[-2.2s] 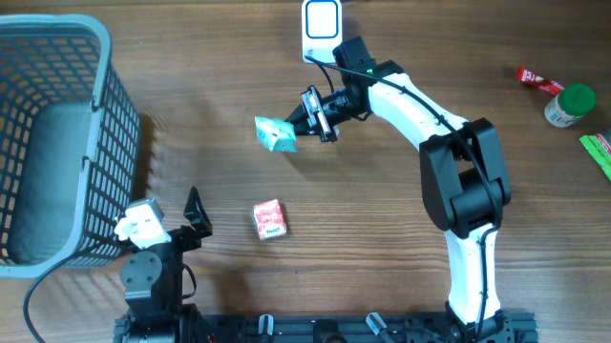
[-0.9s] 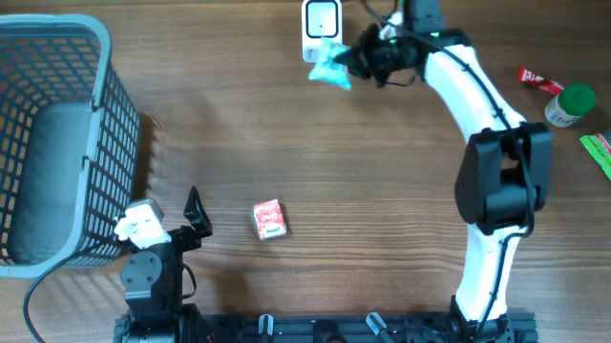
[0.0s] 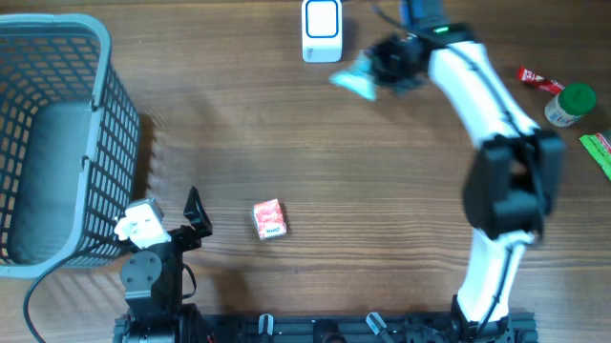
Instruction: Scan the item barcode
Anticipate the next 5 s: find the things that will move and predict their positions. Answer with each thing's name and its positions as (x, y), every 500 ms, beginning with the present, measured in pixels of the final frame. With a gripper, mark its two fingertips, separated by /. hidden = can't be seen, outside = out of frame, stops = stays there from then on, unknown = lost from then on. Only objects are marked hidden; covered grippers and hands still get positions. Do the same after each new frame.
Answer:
teal wipes packet: (356, 77) (570, 169) (572, 177) (573, 182) stops
small red and white tissue pack: (270, 219) (270, 219) (270, 219) (270, 219) (270, 219) (270, 220) (267, 221) (281, 188) (305, 159) (326, 149) (327, 153)
robot's right gripper: (366, 71)/(367, 73) (583, 159)/(583, 160) (486, 102)/(514, 144) (283, 172)/(325, 158) (266, 197)/(282, 162) (268, 217)/(276, 191) (263, 217)/(269, 196) (264, 201)/(265, 201) (340, 150)/(366, 170) (326, 129)/(362, 147) (332, 146)/(333, 146)

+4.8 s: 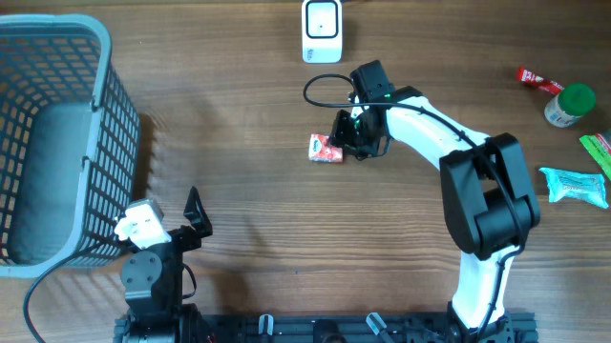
small red and white tissue pack: (326, 149) (328, 160) (314, 68) (322, 10) (313, 17) hidden (557, 137) hidden hidden hidden (557, 137)
robot's right gripper: (329, 144)/(342, 150) (335, 164)/(336, 166) (322, 69)/(322, 70) (332, 19)/(334, 18) (330, 8)/(332, 8) (541, 33)/(543, 34) (531, 106)/(564, 118) (406, 53)/(463, 56) (499, 209)/(569, 212) (502, 221)/(572, 228) (493, 161)/(553, 165)

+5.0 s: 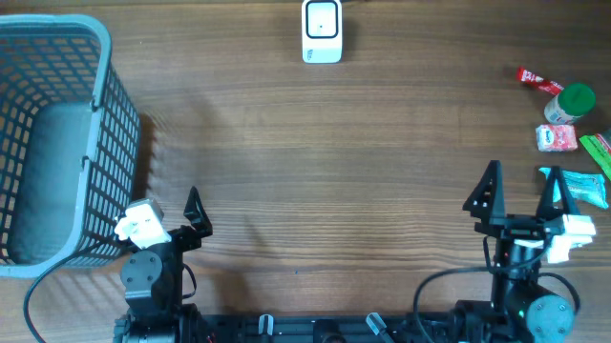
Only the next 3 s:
robot's left gripper: (144, 204)/(192, 191) (144, 204)/(192, 191) (144, 204)/(192, 191) (149, 185)/(198, 177) (163, 180)/(215, 183) stops
robot's right gripper: (493, 161)/(553, 165) (459, 172)/(509, 178) stops

